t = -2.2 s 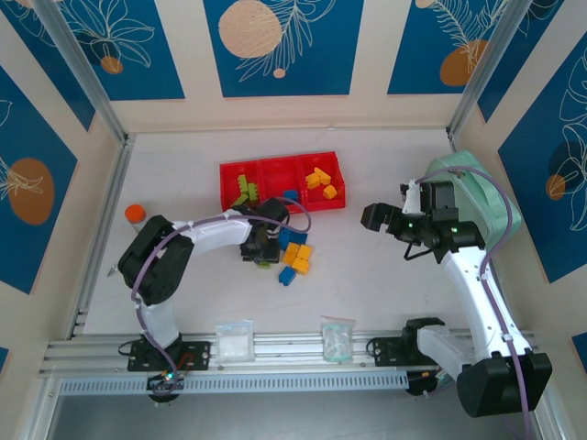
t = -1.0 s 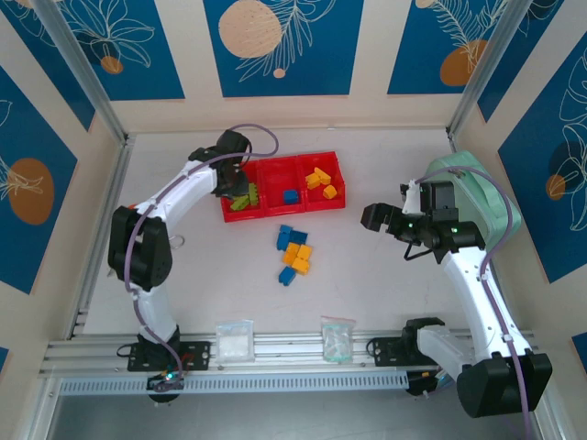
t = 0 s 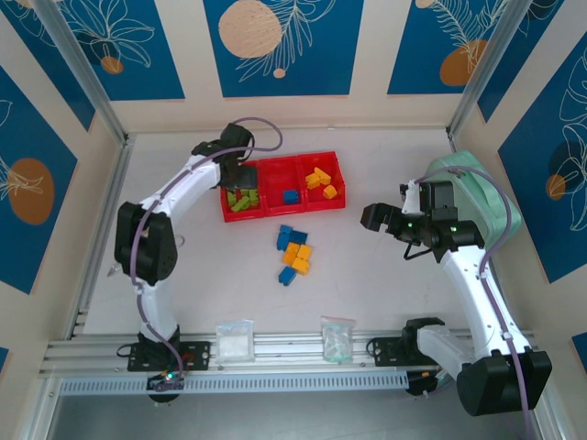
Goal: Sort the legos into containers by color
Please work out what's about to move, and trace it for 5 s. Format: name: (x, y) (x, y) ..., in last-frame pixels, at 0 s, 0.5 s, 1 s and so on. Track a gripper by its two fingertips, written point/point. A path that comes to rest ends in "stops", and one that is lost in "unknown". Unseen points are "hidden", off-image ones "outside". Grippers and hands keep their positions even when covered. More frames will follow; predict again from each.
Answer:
blue lego brick: (283, 241) (283, 241) (283, 241) (279, 241) (275, 241) hidden hidden hidden (276, 185) stops
robot's left gripper: (220, 182)/(247, 182) (242, 212)/(273, 216) (265, 234)/(290, 240) (270, 239)/(289, 243) (262, 243)/(275, 245) (263, 243)/(273, 244) (271, 203)/(281, 204) (271, 183)/(282, 184) (274, 182)/(288, 183) (256, 188)/(287, 192) (264, 226)/(290, 228)

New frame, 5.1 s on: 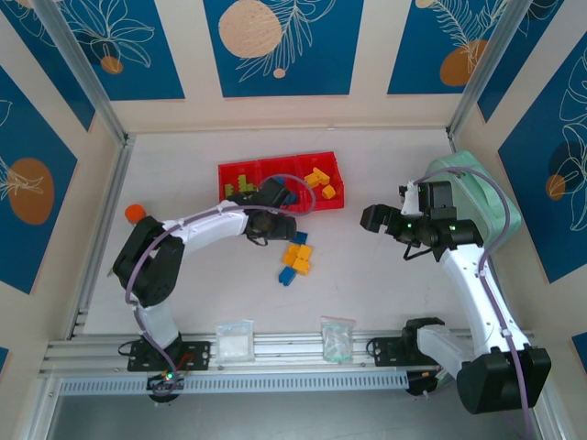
robot's left gripper: (264, 232)/(288, 232) (276, 235)/(297, 228) (283, 231)/(298, 226) (283, 227)/(292, 225) (277, 230)/(285, 228) (274, 194)/(284, 194) (269, 179)/(278, 179) (268, 183)/(282, 183) (264, 187)/(295, 190) (278, 205)/(308, 214) (287, 226)/(313, 238)

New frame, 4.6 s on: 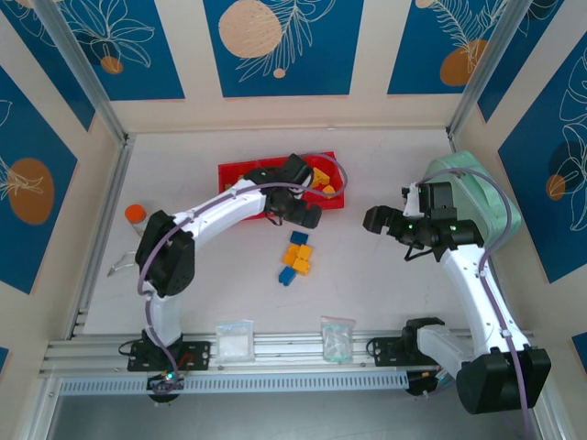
blue lego brick: (299, 238) (299, 238) (299, 238) (296, 233) (293, 228) (276, 182) (274, 179) stops
robot's left gripper: (281, 210)/(311, 220) (288, 227)/(312, 239) (292, 234)/(309, 242) (293, 235)/(305, 240) (288, 223)/(300, 228) (274, 180)/(287, 183) (275, 176)/(289, 177) (273, 169)/(301, 171) (255, 199)/(285, 204) (257, 266)/(286, 281) (271, 272)/(297, 289)

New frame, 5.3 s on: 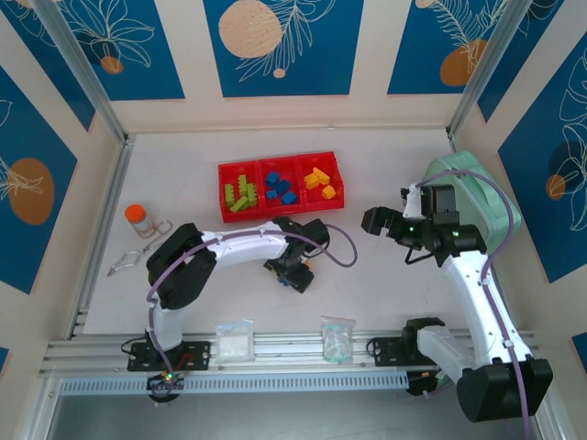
blue lego brick: (287, 276) hidden hidden hidden hidden hidden (282, 186) stops
robot's left gripper: (279, 272)/(298, 286) (279, 277)/(290, 284) (269, 255)/(278, 258) (275, 179)/(285, 181) (273, 177)/(282, 179) (273, 185)/(286, 187) (253, 182)/(284, 189) (225, 204)/(258, 210) (194, 244)/(229, 248) (188, 250)/(223, 253) (190, 252)/(224, 255)
robot's right gripper: (367, 222)/(395, 231) (366, 222)/(395, 231) (366, 222)/(395, 231) (366, 223)/(395, 231) (367, 223)/(397, 231) (367, 223)/(397, 232) (368, 223)/(398, 232) (354, 224)/(384, 232) (310, 241)/(343, 246) (298, 241)/(330, 241) (309, 242)/(341, 240)

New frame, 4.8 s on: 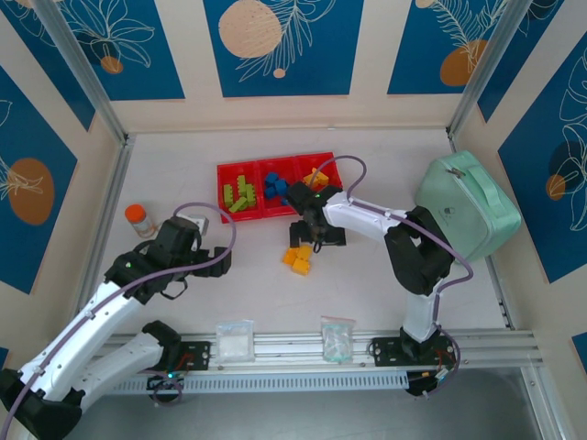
orange lego brick: (305, 252) (310, 256) (315, 260) (315, 261) (314, 253) (317, 217) (320, 180) (321, 170) (322, 177) (320, 175) hidden
robot's right gripper: (303, 243)/(335, 241) (327, 247)/(359, 246) (314, 240)/(347, 242) (300, 255)/(325, 254) (311, 254)/(329, 254) (314, 244)/(323, 244) (325, 170)/(333, 171) (312, 168)/(319, 169) (307, 172)/(324, 175) (300, 167)/(326, 171) (292, 211)/(319, 203)

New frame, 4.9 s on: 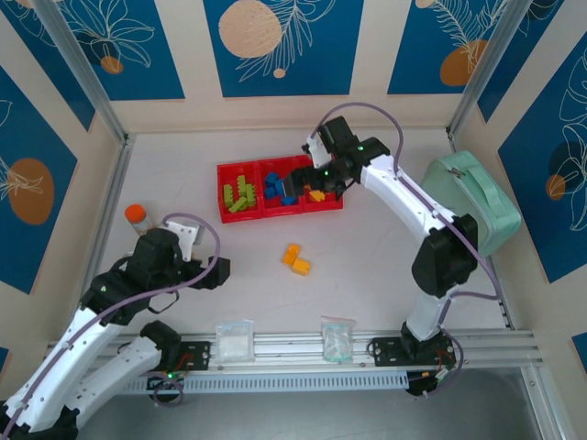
orange lego brick: (301, 266) (301, 266) (301, 266) hidden hidden hidden hidden (316, 179) (313, 190) (311, 194) (311, 194)
robot's left gripper: (195, 255)/(227, 262) (200, 257)/(231, 264) (200, 257)/(231, 265) (200, 257)/(231, 265) (200, 257)/(231, 265) (199, 257)/(230, 264) (198, 257)/(229, 264) (198, 257)/(229, 264) (198, 257)/(229, 264) (200, 257)/(231, 264) (228, 259)/(258, 263)
robot's right gripper: (291, 192)/(319, 188) (306, 298)/(315, 268) (299, 286)/(305, 257) (297, 279)/(302, 257) (298, 273)/(300, 260) (300, 264)/(303, 255) (319, 184)/(327, 181) (313, 173)/(320, 174) (307, 173)/(321, 175) (303, 171)/(324, 174) (324, 184)/(350, 188)

